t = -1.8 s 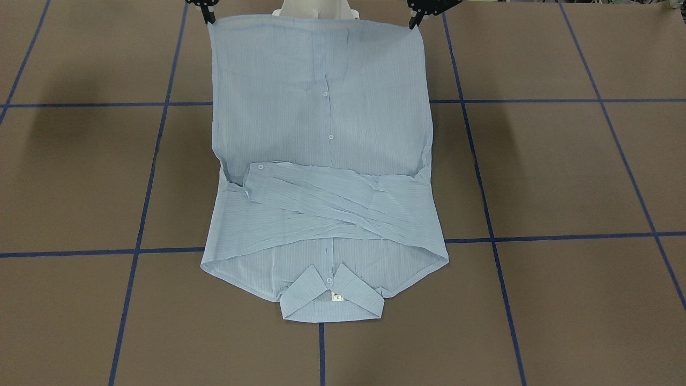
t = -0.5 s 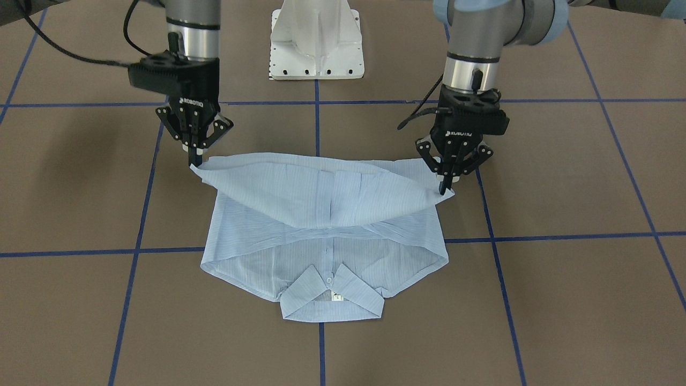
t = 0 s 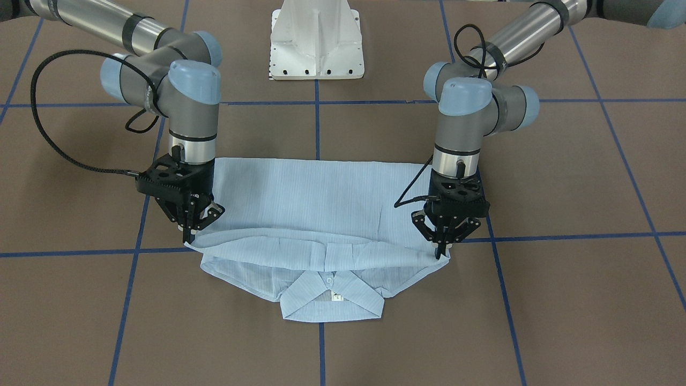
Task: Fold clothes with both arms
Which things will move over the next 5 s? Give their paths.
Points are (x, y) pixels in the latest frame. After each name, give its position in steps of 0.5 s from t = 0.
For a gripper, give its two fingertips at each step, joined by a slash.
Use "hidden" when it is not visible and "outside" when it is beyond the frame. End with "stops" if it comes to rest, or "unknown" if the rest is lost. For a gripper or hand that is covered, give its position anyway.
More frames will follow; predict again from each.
light blue shirt: (324, 232) (323, 232) (322, 233) (322, 233) (323, 233) (323, 233) (323, 233) (332, 234) (342, 234) (367, 249) (394, 270)
robot's left gripper: (440, 257)/(439, 257) (443, 271)/(442, 271) (438, 270)/(433, 269) (445, 237)/(411, 225) (473, 194)/(437, 179) (459, 179)/(429, 168) (440, 175)/(423, 170) (429, 172)/(421, 169) (433, 174)/(432, 174) (502, 244)/(501, 244) (511, 347)/(511, 346)
robot's right gripper: (189, 241)/(188, 241) (185, 260)/(185, 260) (202, 262)/(187, 258) (229, 254)/(189, 246) (228, 254)/(187, 246) (227, 254)/(187, 246) (227, 254)/(186, 246) (227, 254)/(186, 246) (227, 254)/(186, 246) (230, 253)/(189, 245) (240, 246)/(200, 240)

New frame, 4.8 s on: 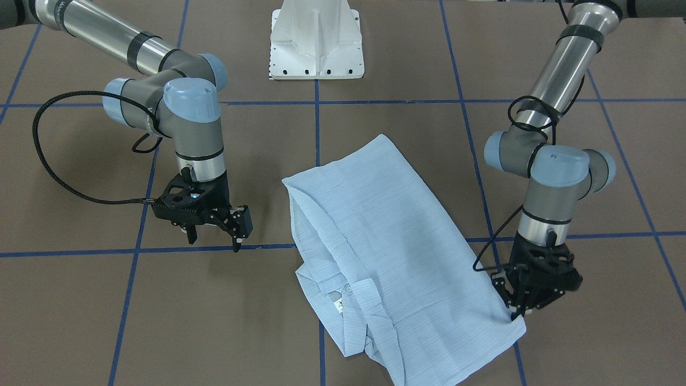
light blue shirt: (392, 266) (396, 276) (399, 283) stops
robot's left gripper: (517, 314)/(516, 314) (513, 368)/(512, 368) (535, 345)/(493, 332) (545, 323)/(495, 306) (548, 316)/(498, 299) (549, 313)/(500, 296) (551, 309)/(503, 292) (548, 308)/(500, 291) (544, 306)/(497, 289) (521, 279)/(479, 263) (495, 249)/(457, 233)
robot's right gripper: (235, 250)/(195, 243) (249, 239)/(209, 233) (286, 224)/(245, 217) (345, 217)/(305, 210) (354, 210)/(317, 212) (337, 195)/(308, 201) (326, 202)/(297, 209) (268, 237)/(235, 244) (272, 237)/(229, 244) (298, 221)/(259, 210) (318, 188)/(292, 169)

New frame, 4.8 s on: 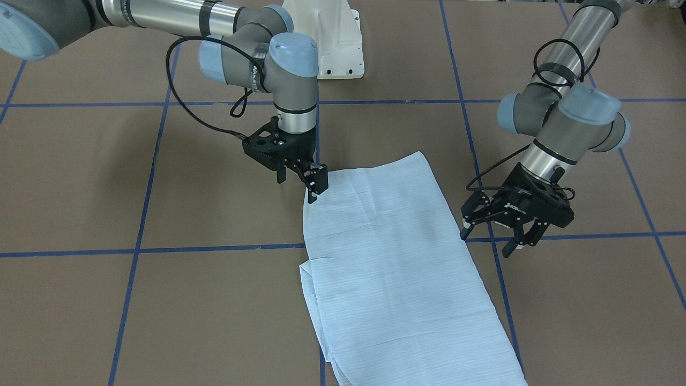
robot's left gripper: (503, 256)/(464, 239) (492, 247)/(455, 231) (493, 247)/(455, 231) (493, 247)/(455, 231) (493, 247)/(456, 231) (494, 247)/(456, 232) (493, 247)/(456, 231) (493, 247)/(456, 231) (493, 247)/(456, 231) (493, 247)/(455, 231) (505, 227)/(468, 212)
robot's right gripper: (311, 201)/(282, 183) (327, 184)/(304, 164) (337, 187)/(316, 167) (343, 191)/(324, 175) (345, 195)/(327, 178) (342, 193)/(335, 186) (343, 193)/(337, 188) (342, 195)/(336, 190) (346, 197)/(339, 190) (345, 194)/(345, 193) (349, 192)/(348, 192)

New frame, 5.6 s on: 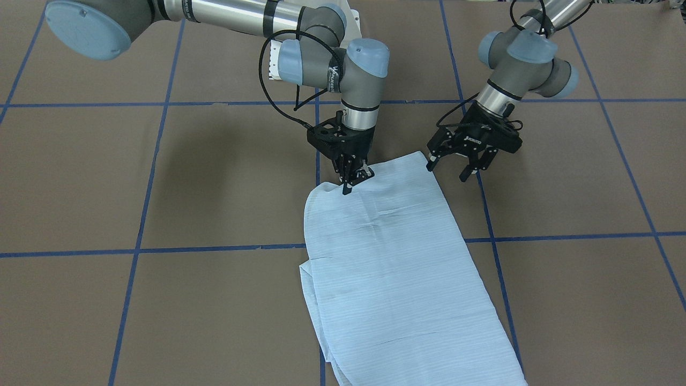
light blue shirt: (399, 283) (399, 283) (399, 283) (399, 283) (399, 283) (399, 283) (399, 283) (395, 281) (390, 279) (372, 260) (349, 229)
robot's left gripper: (460, 181)/(430, 171) (435, 173)/(413, 169) (425, 170)/(403, 167) (422, 156)/(399, 154) (426, 155)/(403, 154) (425, 157)/(405, 156) (423, 159)/(407, 159) (422, 160)/(408, 160) (408, 157)/(408, 157) (376, 142)/(376, 142) (344, 101)/(344, 101)
robot's right gripper: (345, 193)/(345, 192) (344, 193)/(344, 193) (344, 193)/(344, 192) (343, 193)/(343, 193) (343, 193)/(342, 193) (342, 193)/(342, 193) (342, 193)/(341, 192) (342, 193)/(341, 192) (335, 192)/(334, 191) (304, 161)/(304, 161) (293, 107)/(293, 107)

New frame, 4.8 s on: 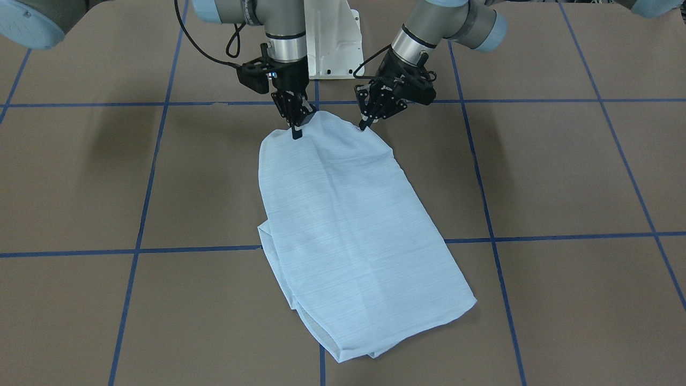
light blue shirt: (353, 237) (344, 217) (335, 197) (335, 204) (338, 216) (341, 226) (342, 229) (343, 231) (345, 233) (347, 239) (347, 243)
robot's left gripper: (355, 120)/(355, 120) (336, 70)/(335, 70) (339, 65)/(339, 65) (361, 105)/(360, 105) (383, 171)/(383, 171) (401, 221)/(401, 221) (415, 239)/(415, 239) (433, 251)/(432, 251) (444, 252)/(443, 252) (462, 251)/(434, 246) (466, 244)/(424, 234)
robot's right gripper: (294, 124)/(294, 124) (291, 93)/(290, 92) (294, 95)/(293, 95) (301, 127)/(301, 127) (323, 188)/(322, 187) (327, 223)/(326, 223) (337, 245)/(337, 245) (345, 255)/(344, 255) (352, 266)/(351, 266) (375, 274)/(347, 266) (369, 267)/(326, 254)

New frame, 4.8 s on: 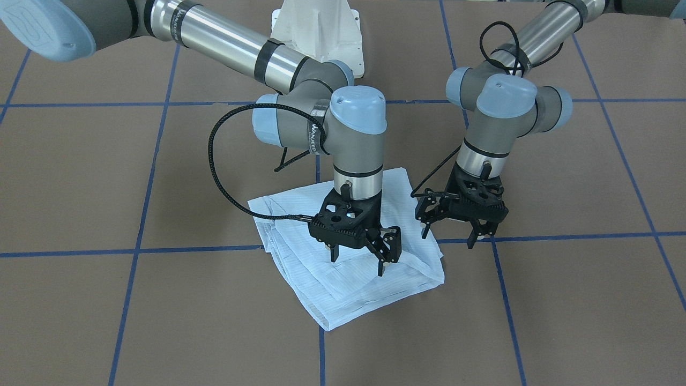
robot's left gripper: (467, 246)/(426, 237) (473, 233)/(430, 221) (547, 205)/(496, 189) (663, 185)/(605, 166) outside/(660, 162) outside outside outside stops
robot's right gripper: (379, 272)/(336, 260) (335, 258)/(291, 245) (217, 242)/(166, 236) (30, 214)/outside outside outside outside stops

